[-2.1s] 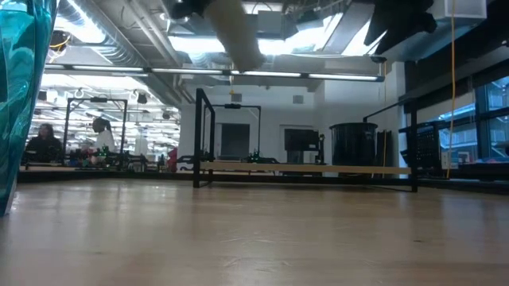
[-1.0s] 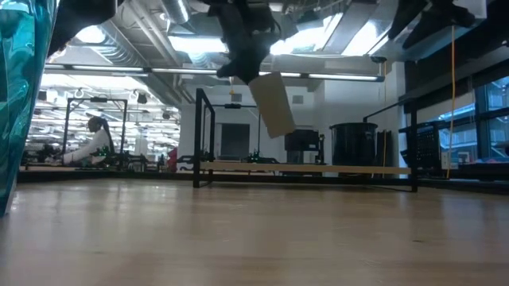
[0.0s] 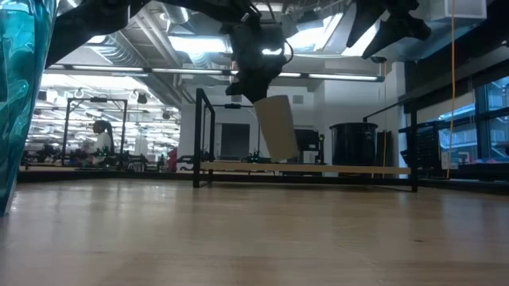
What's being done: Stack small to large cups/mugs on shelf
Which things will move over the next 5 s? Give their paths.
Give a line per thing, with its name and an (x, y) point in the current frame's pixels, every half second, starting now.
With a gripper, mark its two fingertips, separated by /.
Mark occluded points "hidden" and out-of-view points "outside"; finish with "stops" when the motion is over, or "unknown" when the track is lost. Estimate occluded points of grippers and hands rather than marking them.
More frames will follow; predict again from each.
beige cup: (277, 128) (277, 133) (283, 133) stops
teal translucent tumbler: (16, 94) (16, 94) (16, 94) (16, 94) (16, 94) (16, 94) (16, 94) (16, 94) (16, 94) (14, 90) (11, 80)
robot's left gripper: (263, 111)/(264, 111) (267, 110)/(268, 109) (272, 108)/(274, 107) (278, 106)/(280, 104) (271, 98)/(274, 96) (266, 13)/(268, 9) outside outside outside outside outside

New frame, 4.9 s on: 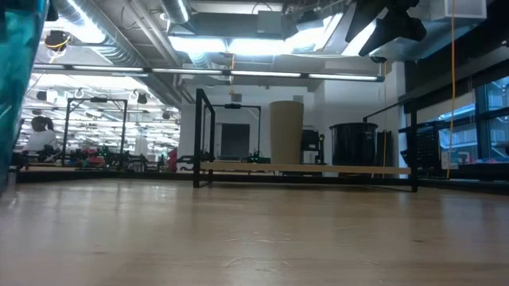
teal translucent tumbler: (11, 83) (10, 70) (8, 58) (96, 47) (207, 36) (230, 70) (234, 105) (237, 119) (239, 120) stops
robot's left gripper: outside outside outside (82, 14)/(82, 13) (195, 14)/(195, 14) (222, 61)/(222, 61) (227, 90)/(227, 90) (229, 104)/(229, 104) (232, 105)/(232, 105) (234, 104)/(236, 103) (251, 70)/(253, 69)
robot's right gripper: (347, 43)/(359, 56) (347, 43)/(359, 56) (347, 43)/(360, 56) (348, 44)/(360, 57) (350, 46)/(362, 58) (351, 46)/(363, 58) (353, 48)/(365, 60) (355, 50)/(367, 61) (355, 50)/(368, 61) (355, 50)/(367, 61) (347, 49)/(359, 61)

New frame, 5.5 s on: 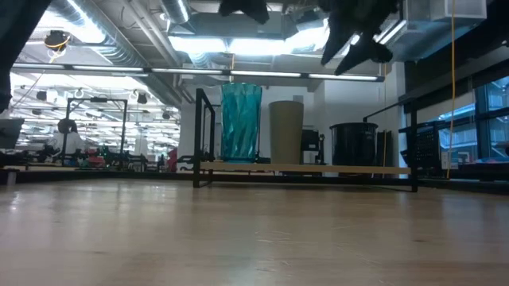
robot's left gripper: (263, 25)/(265, 22) (245, 9)/(246, 7) (241, 14)/(243, 12) (232, 22)/(233, 19) (198, 53)/(200, 50) (190, 60)/(192, 57) (191, 60)/(192, 57) (190, 68)/(191, 66) (196, 81)/(198, 79) outside outside
robot's right gripper: (322, 64)/(335, 75) (303, 79)/(315, 89) (303, 90)/(315, 98) (296, 101)/(307, 108) (295, 110)/(307, 116) (296, 113)/(306, 118) (298, 113)/(301, 115) (300, 114)/(303, 116) (290, 83)/(297, 88) outside outside

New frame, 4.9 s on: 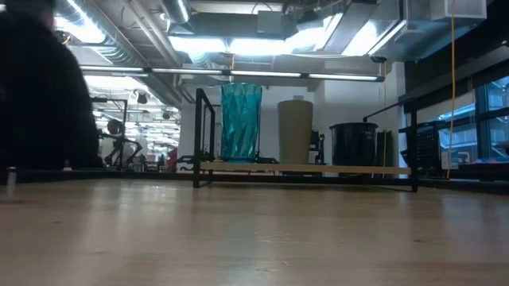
robot's left gripper: outside outside outside (158, 7)/(157, 2) (149, 35)/(147, 30) (150, 39)/(148, 35) (151, 68)/(150, 64) (112, 107)/(109, 103) (118, 112)/(115, 108) stops
robot's right gripper: outside outside outside outside outside outside outside/(426, 14) (442, 41)/(420, 55) stops

